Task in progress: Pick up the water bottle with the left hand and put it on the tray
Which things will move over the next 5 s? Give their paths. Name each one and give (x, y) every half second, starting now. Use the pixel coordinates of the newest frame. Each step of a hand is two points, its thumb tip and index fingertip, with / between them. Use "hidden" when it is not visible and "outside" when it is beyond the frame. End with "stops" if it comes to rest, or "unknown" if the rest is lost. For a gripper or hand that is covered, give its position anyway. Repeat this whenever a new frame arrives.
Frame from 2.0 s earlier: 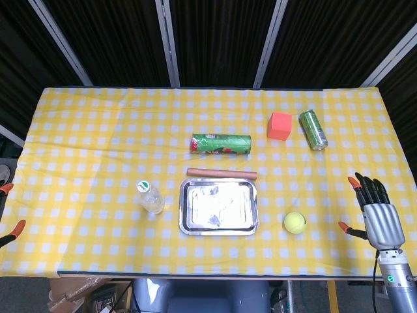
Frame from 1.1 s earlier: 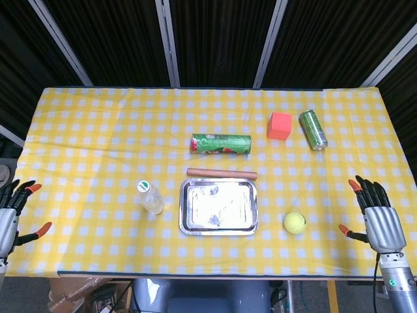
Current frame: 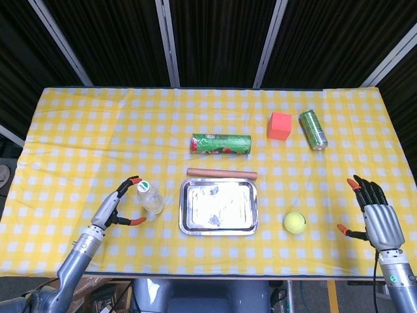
clear plastic water bottle: (150, 198) (150, 198) (159, 203) (153, 202) (165, 194) (193, 190) (210, 188) (202, 188) (190, 196) (193, 194) (200, 184)
left robot hand: (145, 218)/(141, 180) (160, 220)/(158, 182) (167, 218)/(169, 192) (168, 210)/(167, 198) (180, 204)/(180, 193) (208, 200)/(208, 188) (230, 201)/(229, 187) (221, 203)/(220, 188) (207, 211)/(206, 197) (212, 208)/(213, 193) (222, 198)/(223, 180)

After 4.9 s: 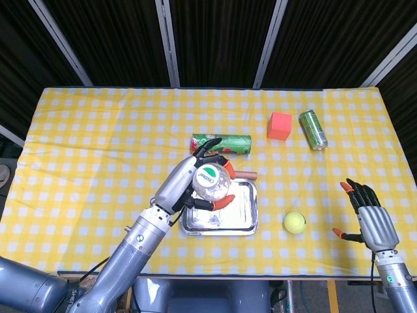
clear plastic water bottle: (211, 182) (158, 193) (156, 192) (237, 216) (141, 190) (108, 195) (169, 193) (206, 194) (211, 201) (214, 211) (214, 213)
left robot hand: (234, 196)/(235, 177) (176, 204)/(175, 192) (174, 203)/(174, 192) (250, 232)/(253, 218) (159, 200)/(158, 187) (127, 204)/(127, 191) (185, 205)/(185, 192) (220, 206)/(218, 193) (224, 212)/(222, 199) (223, 227)/(228, 201) (190, 228)/(195, 185)
right robot hand: (333, 229)/(341, 183) (334, 229)/(341, 183) (332, 230)/(340, 183) (339, 229)/(349, 182) (339, 231)/(351, 184) (338, 231)/(348, 184) (339, 230)/(350, 183) stops

